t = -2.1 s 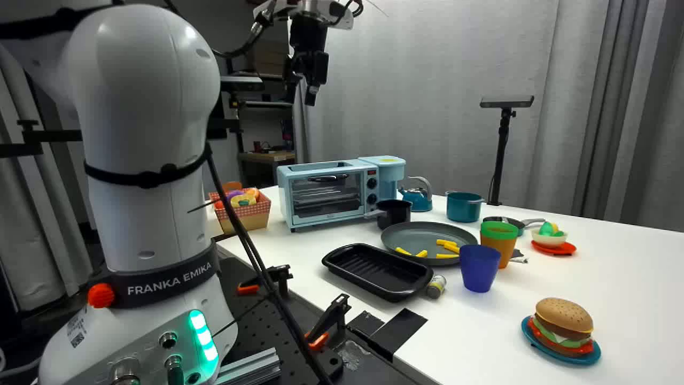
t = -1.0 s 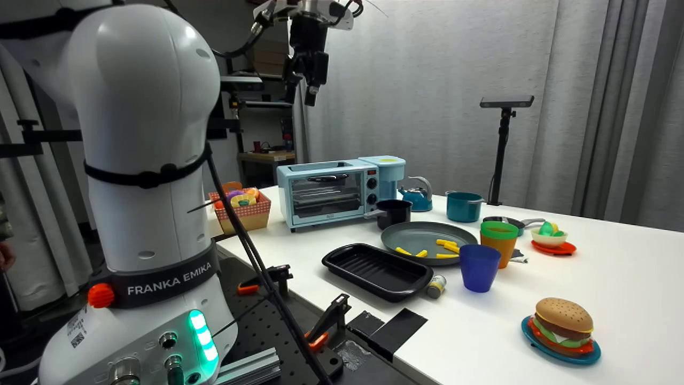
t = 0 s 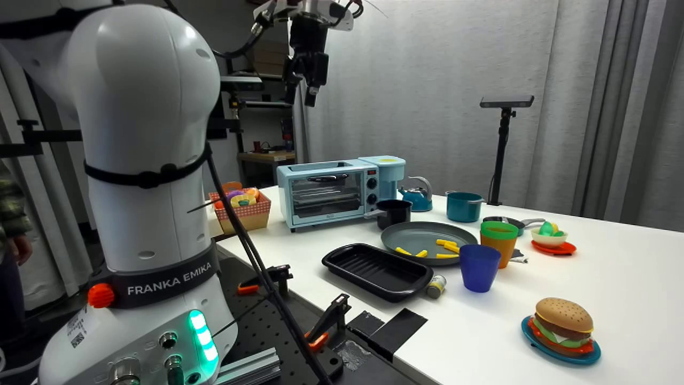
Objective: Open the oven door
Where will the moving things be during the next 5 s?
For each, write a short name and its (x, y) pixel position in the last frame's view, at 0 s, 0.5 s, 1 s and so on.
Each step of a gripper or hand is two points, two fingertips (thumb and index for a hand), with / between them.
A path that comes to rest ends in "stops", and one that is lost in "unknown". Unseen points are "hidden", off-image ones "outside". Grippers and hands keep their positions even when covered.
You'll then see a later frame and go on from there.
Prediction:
human hand on the right: outside outside (18, 122)/(32, 128) (37, 125)/(60, 133) (58, 137)/(78, 146) (74, 147)/(90, 154) (84, 151)/(98, 159) (92, 153)/(106, 163) (100, 154)/(113, 164) (107, 157)/(119, 166) (111, 161)/(124, 171)
gripper: (310, 106)/(291, 104) (309, 115)/(290, 114) (309, 129)/(289, 128) (318, 137)/(297, 138) (323, 146)/(304, 146) (325, 151)/(309, 150) (327, 151)/(314, 150) (328, 151)/(316, 151) (329, 151)/(316, 151) (335, 152)/(324, 152) (337, 158)/(325, 158)

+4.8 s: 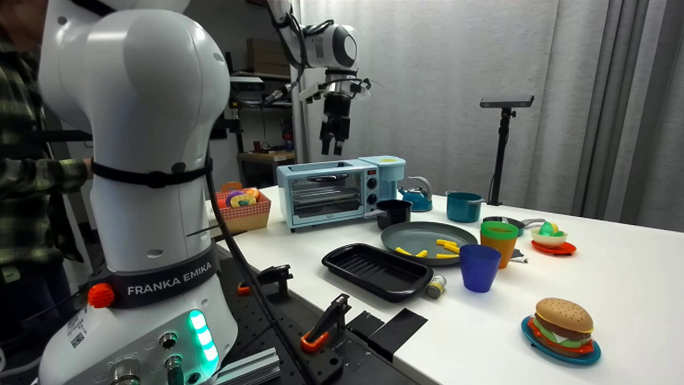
human hand on the right: (110, 159)/(123, 169) (112, 163)/(125, 173) (112, 167)/(125, 176) (110, 171)/(123, 180) (109, 174)/(122, 184) (109, 177)/(122, 187) (109, 176)/(122, 186) (109, 177)/(122, 187) (109, 180)/(122, 189) (109, 182)/(122, 192) (109, 187)/(122, 196)
gripper: (338, 155)/(326, 155) (335, 163)/(323, 163) (337, 165)/(326, 165) (339, 167)/(329, 166) (339, 171)/(328, 171) (344, 174)/(334, 173) (345, 175)/(335, 175) (344, 175)/(334, 175) (340, 175)/(330, 175) (340, 179)/(331, 179) (340, 182)/(331, 182)

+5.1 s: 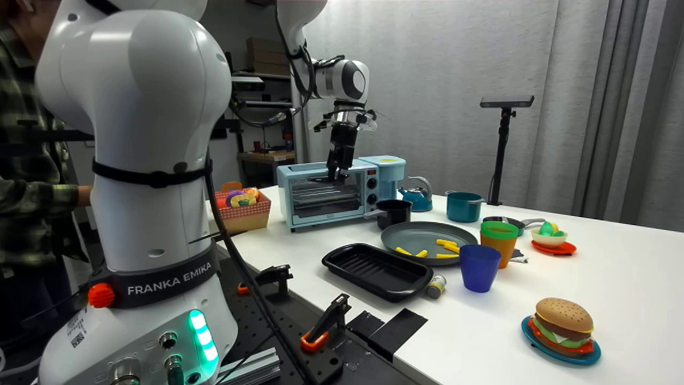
glass oven door with black handle: (326, 196) (327, 197) (328, 199) (330, 201) (332, 203) (336, 205) stops
human hand on the right: (109, 187)/(122, 197) (105, 198)/(118, 208) (102, 215)/(113, 227) (102, 224)/(113, 236) (103, 232)/(114, 245) (103, 236)/(114, 249) (103, 240)/(114, 252) (103, 240)/(114, 252) (103, 238)/(114, 251) (103, 230)/(115, 243) (105, 224)/(116, 237)
gripper: (341, 183)/(331, 182) (344, 184)/(335, 184) (346, 188)/(337, 187) (350, 193)/(340, 192) (354, 197)/(344, 194) (361, 200)/(350, 196) (365, 202)/(353, 198) stops

